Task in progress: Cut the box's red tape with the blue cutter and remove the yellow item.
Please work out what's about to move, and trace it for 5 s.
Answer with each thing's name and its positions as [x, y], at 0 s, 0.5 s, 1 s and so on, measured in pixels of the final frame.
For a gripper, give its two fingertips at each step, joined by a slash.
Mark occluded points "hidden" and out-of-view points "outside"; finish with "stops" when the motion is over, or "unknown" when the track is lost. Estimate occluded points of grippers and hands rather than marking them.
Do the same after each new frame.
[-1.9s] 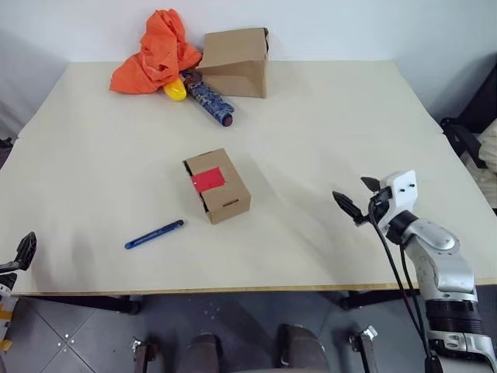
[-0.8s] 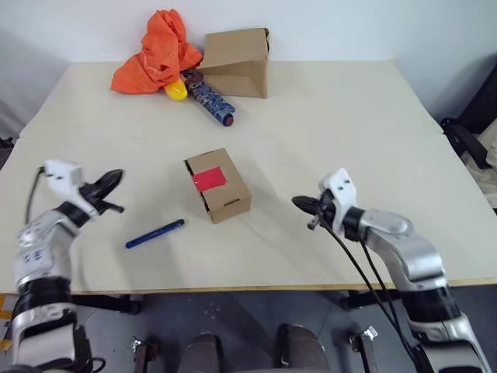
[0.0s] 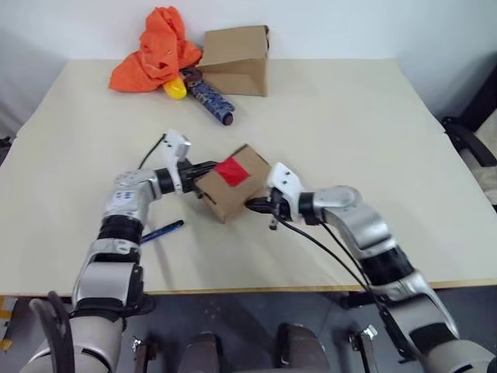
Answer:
cardboard box with red tape: [234, 183] [273, 205] [275, 205] [282, 206] [291, 217] [296, 220] [291, 219] stops
blue cutter: [155, 234] [155, 234] [156, 233] [161, 231] [164, 230] [165, 230] [160, 231] [159, 232] [158, 233] [162, 238] [165, 246]
left gripper: [216, 162]/[218, 165] [217, 166]/[219, 169] [213, 192]/[215, 195] [246, 201]/[247, 205] [254, 183]/[256, 186] [222, 170]/[228, 176] [153, 161]/[171, 180] [147, 192]/[162, 215] [141, 223]/[153, 249] [148, 232]/[153, 251] [153, 245]/[153, 254]
right gripper: [247, 202]/[245, 204] [266, 188]/[263, 191] [322, 170]/[320, 172] [318, 203]/[317, 205] [327, 236]/[325, 240] [358, 216]/[351, 227] [372, 170]/[354, 199] [360, 170]/[349, 204] [349, 169]/[344, 209] [311, 176]/[306, 212] [265, 180]/[261, 210]

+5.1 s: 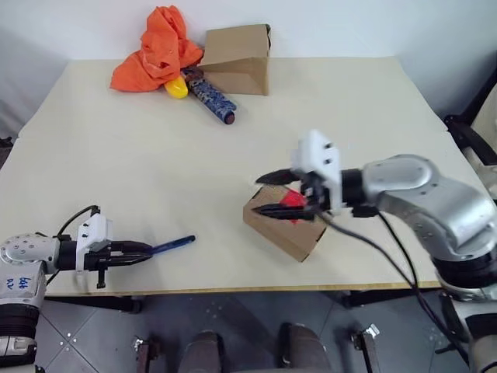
blue cutter: [165, 247] [179, 254] [178, 253] [179, 246] [180, 248] [183, 256] [183, 256] [185, 260] [184, 259] [183, 253] [185, 252]
left gripper: [154, 248]/[153, 254] [165, 253]/[165, 260] [166, 253]/[167, 259] [165, 239]/[168, 269] [169, 249]/[171, 266] [170, 257]/[171, 263] [171, 258]/[172, 266] [167, 233]/[174, 267] [172, 247]/[175, 265] [173, 255]/[176, 270] [176, 253]/[183, 283]
right gripper: [256, 181]/[252, 210] [215, 242]/[212, 252] [204, 240]/[203, 246] [205, 228]/[203, 231] [206, 227]/[204, 230] [207, 239]/[206, 242] [206, 242]/[205, 246] [204, 232]/[203, 235] [207, 228]/[205, 231] [210, 223]/[209, 227] [213, 221]/[211, 225]

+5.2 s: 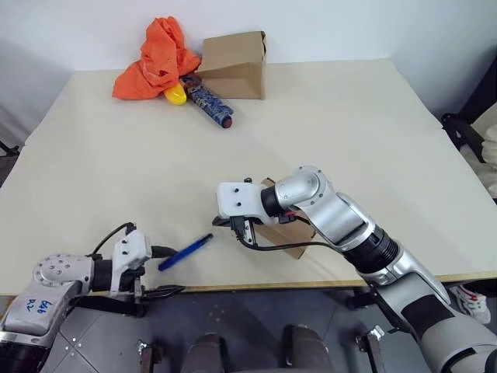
left gripper: [178, 252]/[186, 288] [178, 246]/[189, 278] [175, 247]/[181, 262] [174, 246]/[176, 253] [175, 241]/[178, 252] [170, 244]/[180, 270] [170, 253]/[184, 285] [169, 254]/[182, 284] [167, 253]/[176, 274] [167, 259]/[169, 265] [171, 259]/[172, 264]
right gripper: [214, 221]/[212, 224] [214, 221]/[212, 224] [214, 217]/[212, 220] [217, 212]/[215, 216] [221, 209]/[219, 212] [221, 208]/[219, 211] [221, 208]/[219, 211] [222, 208]/[220, 211] [222, 208]/[221, 211] [223, 208]/[221, 211] [217, 228]/[215, 231]

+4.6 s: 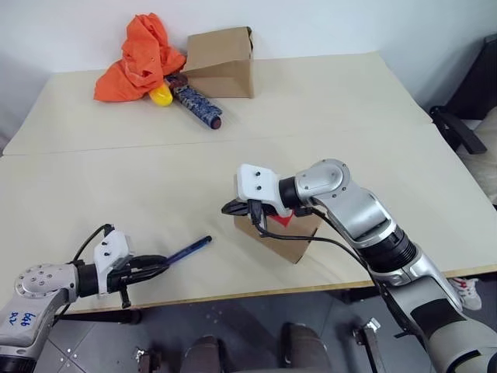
blue cutter: [183, 253] [188, 254] [191, 250] [193, 246] [192, 252] [192, 257] [192, 262] [192, 263] [192, 263] [192, 263] [192, 255]
left gripper: [168, 259]/[169, 265] [172, 259]/[173, 264] [177, 252]/[180, 266] [183, 245]/[186, 266] [181, 251]/[184, 268] [179, 258]/[182, 270] [179, 264]/[180, 272] [179, 264]/[180, 272] [179, 264]/[180, 272] [179, 264]/[181, 272] [182, 257]/[184, 264]
right gripper: [223, 208]/[221, 211] [215, 232]/[214, 235] [215, 227]/[214, 230] [215, 222]/[214, 225] [214, 232]/[213, 235] [213, 241]/[212, 245] [213, 249]/[212, 253] [204, 248]/[204, 253] [206, 253]/[206, 259] [193, 260]/[194, 265] [211, 221]/[210, 243]

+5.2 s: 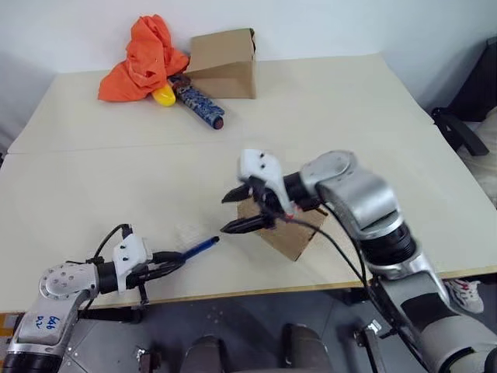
blue cutter: [192, 252] [210, 206] [219, 192] [214, 196] [216, 197] [216, 198] [226, 180] [248, 163] [296, 159] [308, 169] [312, 183]
left gripper: [184, 254]/[186, 260] [199, 210]/[202, 219] [210, 195]/[211, 206] [208, 198]/[211, 205] [210, 199]/[214, 206] [211, 199]/[215, 206] [179, 177]/[199, 207] [163, 196]/[181, 225] [246, 192]/[248, 197] [268, 204]/[269, 207] [273, 204]/[274, 207]
right gripper: [221, 201]/[220, 231] [226, 189]/[215, 210] [214, 193]/[206, 205] [219, 191]/[214, 199] [216, 195]/[211, 202] [218, 194]/[215, 200] [228, 175]/[227, 182] [250, 159]/[248, 166] [296, 156]/[294, 162] [308, 166]/[305, 173] [311, 181]/[309, 186]

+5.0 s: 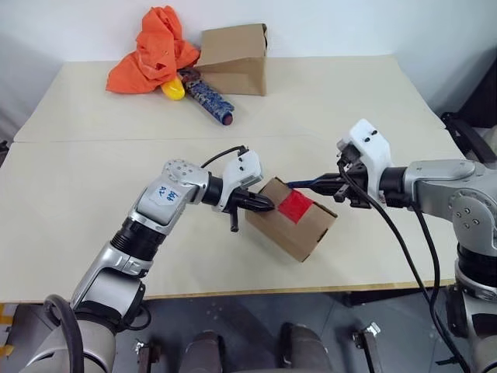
blue cutter: [312, 183] [311, 181] [309, 177] [309, 178] [310, 178] [311, 178] [314, 172] [309, 177] [311, 179] [316, 182] [321, 185]
right gripper: [311, 181]/[309, 186] [310, 179]/[308, 184] [309, 176]/[307, 181] [310, 176]/[307, 181] [310, 176]/[308, 182] [312, 176]/[310, 182] [314, 170]/[312, 175] [310, 176]/[308, 181] [312, 176]/[310, 182] [318, 180]/[316, 186] [322, 183]/[320, 189]

